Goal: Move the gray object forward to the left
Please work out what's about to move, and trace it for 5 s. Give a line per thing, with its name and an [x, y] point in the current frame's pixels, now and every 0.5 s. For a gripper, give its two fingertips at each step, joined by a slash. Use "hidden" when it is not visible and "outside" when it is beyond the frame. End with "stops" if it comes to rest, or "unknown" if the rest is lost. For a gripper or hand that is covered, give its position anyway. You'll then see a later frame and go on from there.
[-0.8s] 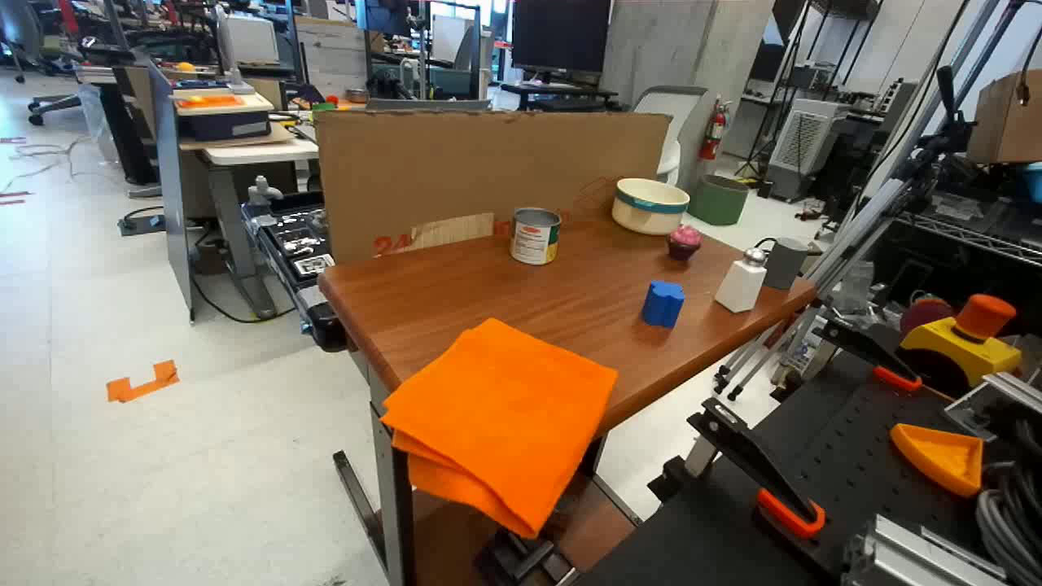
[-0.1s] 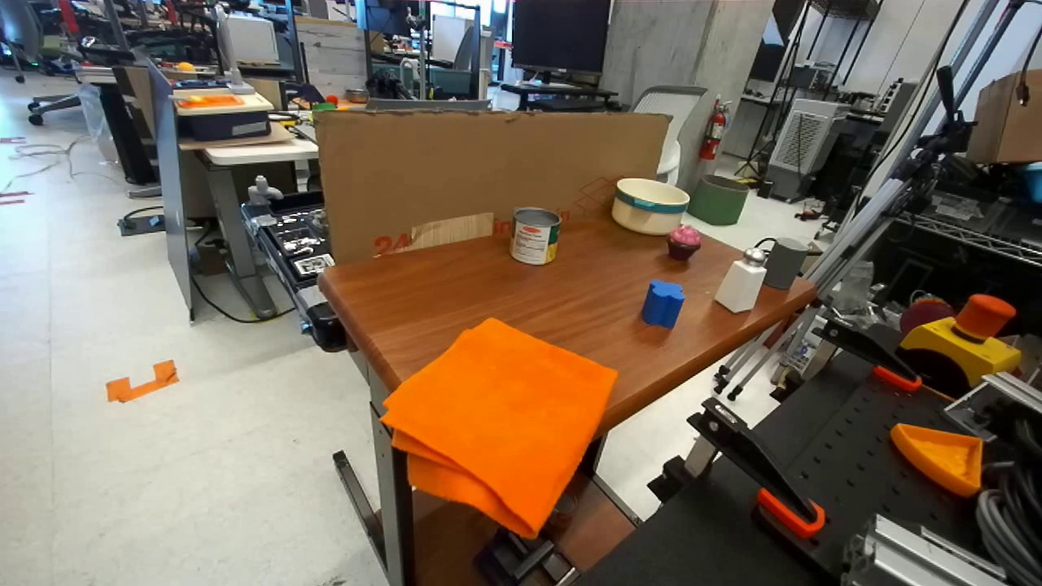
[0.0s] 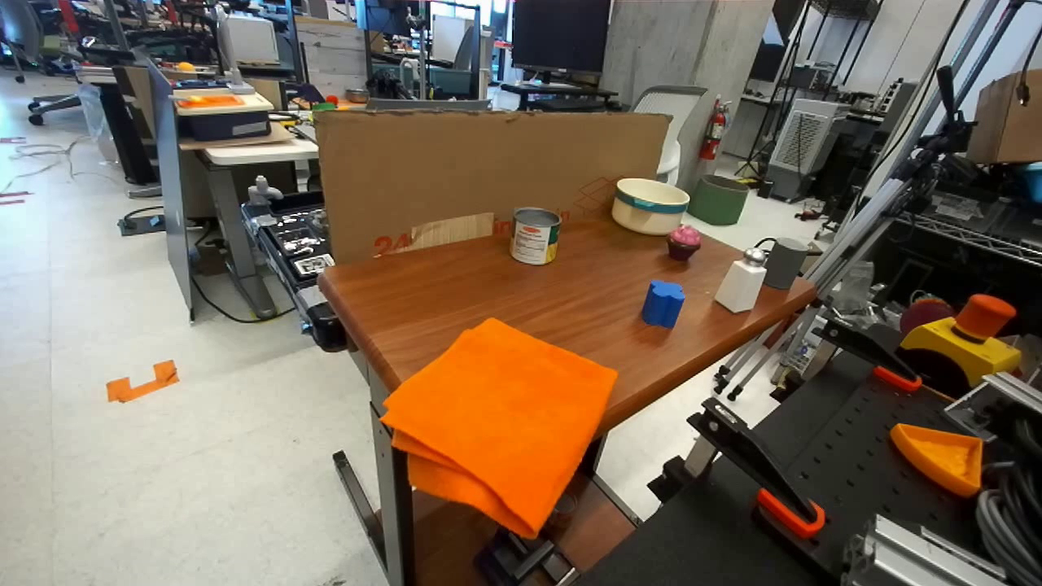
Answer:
gray cup: [785, 264] [785, 264] [785, 264] [785, 264] [785, 264] [785, 261] [771, 235] [712, 179] [642, 164] [612, 189] [609, 219]
gripper: outside [866, 61]/[843, 61] [809, 156]/[785, 167] [793, 216]/[772, 230] [805, 242]/[784, 263] [811, 257]/[798, 270] [798, 242]/[789, 251] [730, 165]/[720, 171] [640, 144]/[627, 146] [631, 197]/[617, 201] [626, 230]/[611, 236]

